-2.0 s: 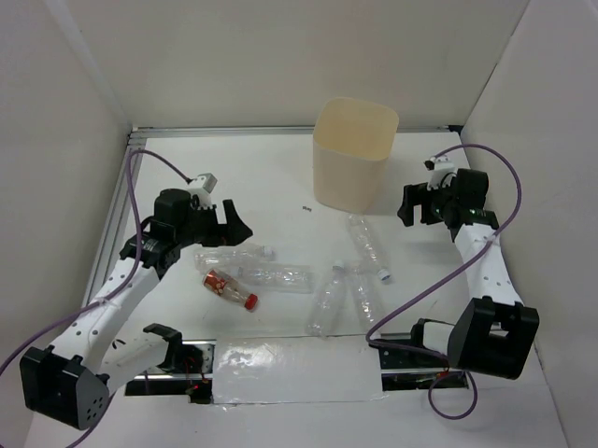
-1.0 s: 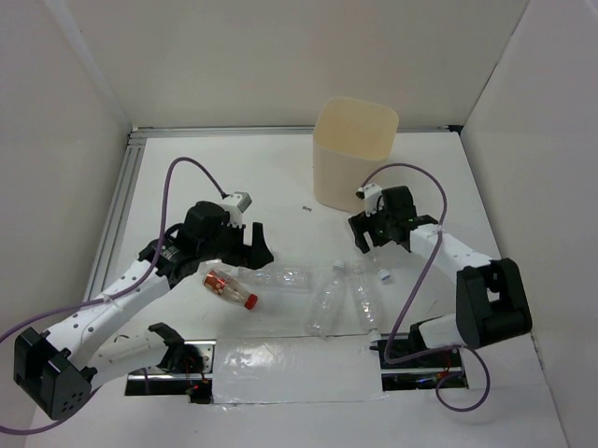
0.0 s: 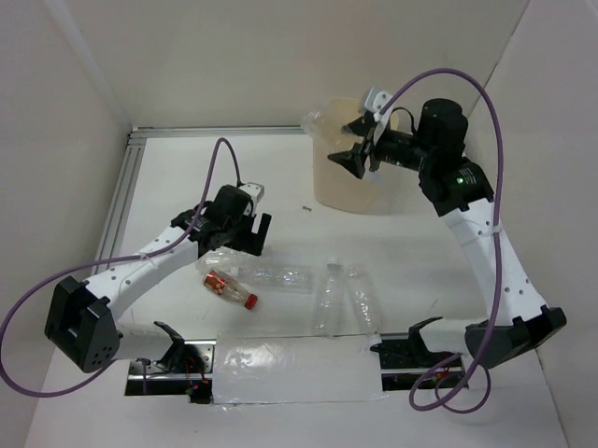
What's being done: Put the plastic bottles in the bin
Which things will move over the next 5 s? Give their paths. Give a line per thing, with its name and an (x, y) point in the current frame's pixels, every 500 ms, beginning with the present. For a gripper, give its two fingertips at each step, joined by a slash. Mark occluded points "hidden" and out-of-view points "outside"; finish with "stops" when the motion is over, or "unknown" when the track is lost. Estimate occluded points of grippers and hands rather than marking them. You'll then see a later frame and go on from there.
clear bottle with blue-white cap: (234, 257) (235, 259) (237, 262) (249, 225) (284, 128) (328, 114) (355, 143) hidden hidden hidden hidden
clear bottle with white cap: (272, 276) (272, 280) (273, 284) (273, 282) (274, 270) (274, 257) (275, 252) (274, 253) (271, 261) (246, 231) (281, 112)
small bottle with red label and cap: (230, 289) (229, 295) (228, 300) stops
robot's left gripper: (232, 236)/(261, 246) (234, 228)/(259, 244) (243, 246)/(264, 263) (247, 247)/(264, 261) (299, 103)/(324, 118) (349, 80)/(367, 84) (354, 92)/(376, 97) (223, 164)/(253, 164) (200, 299)/(225, 279) (206, 314)/(227, 288) (210, 316)/(230, 289)
robot's right gripper: (329, 153)/(341, 128) (343, 126)/(362, 108) (364, 120)/(385, 101) (373, 165)/(388, 143) (380, 223)/(383, 217) (380, 246)/(385, 237) (373, 260)/(387, 229) (318, 273)/(313, 241) (288, 269)/(284, 239) (268, 244)/(264, 225) (298, 133)/(310, 113)

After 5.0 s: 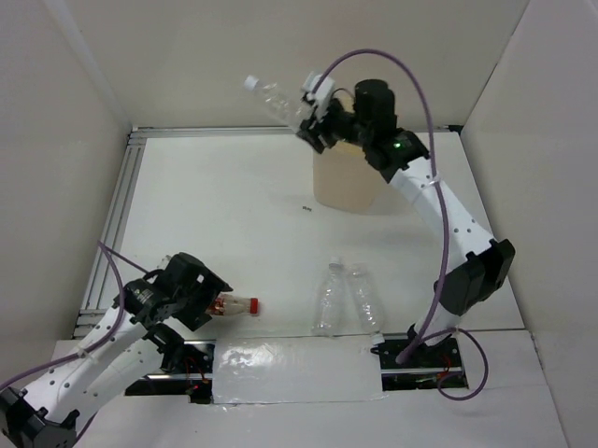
clear bottle with white cap: (283, 105) (344, 127) (348, 138) stops
small bottle with red label and cap: (228, 304) (229, 304) (233, 299) (239, 271) (294, 145) (335, 90) hidden hidden hidden hidden hidden
clear bottle with white cap: (365, 301) (365, 301) (365, 301) (365, 301) (365, 301) (365, 301) (365, 301) (365, 301) (366, 301) (374, 299) (362, 252)
robot's left gripper: (210, 316)/(230, 289) (222, 316)/(242, 291) (234, 315)/(252, 293) (246, 297)/(258, 288) (302, 149)/(317, 147) (340, 108)/(354, 106) (335, 112)/(365, 111) (275, 208)/(306, 219) (268, 267)/(297, 279) (283, 274)/(312, 287) (301, 282)/(330, 298)
robot's right gripper: (298, 133)/(310, 113) (353, 131)/(372, 113) (356, 132)/(377, 111) (378, 174)/(389, 150) (381, 235)/(385, 223) (377, 264)/(387, 239) (372, 271)/(383, 245) (347, 269)/(361, 248) (349, 282)/(364, 263) (357, 294)/(371, 277) (361, 292)/(370, 281)

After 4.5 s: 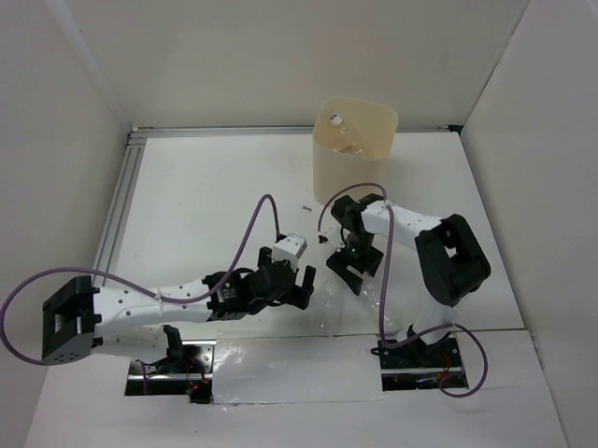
clear bottle with white cap: (329, 299) (329, 299) (329, 299) (329, 299) (330, 298) (331, 298) (333, 285) (335, 272) (335, 155) (341, 75) (344, 93)
clear bottle with white cap: (375, 301) (362, 253) (350, 206) (344, 163) (358, 153) (371, 143) stops
robot's left gripper: (283, 274)/(312, 287) (301, 282)/(330, 298) (297, 281)/(325, 297) (308, 281)/(336, 298) (315, 284)/(342, 302) (326, 291)/(341, 301) (335, 289)/(349, 299) (332, 272)/(348, 282) (331, 158)/(352, 164) (335, 76)/(355, 74) (338, 95)/(363, 95)
robot's right gripper: (357, 294)/(371, 277) (361, 292)/(370, 281) (335, 169)/(343, 151) (331, 145)/(344, 126) (351, 86)/(370, 71) (375, 109)/(403, 97) (396, 150)/(422, 139) (394, 164)/(418, 154) (416, 185)/(416, 185) (406, 219)/(406, 219) (396, 231)/(409, 224)

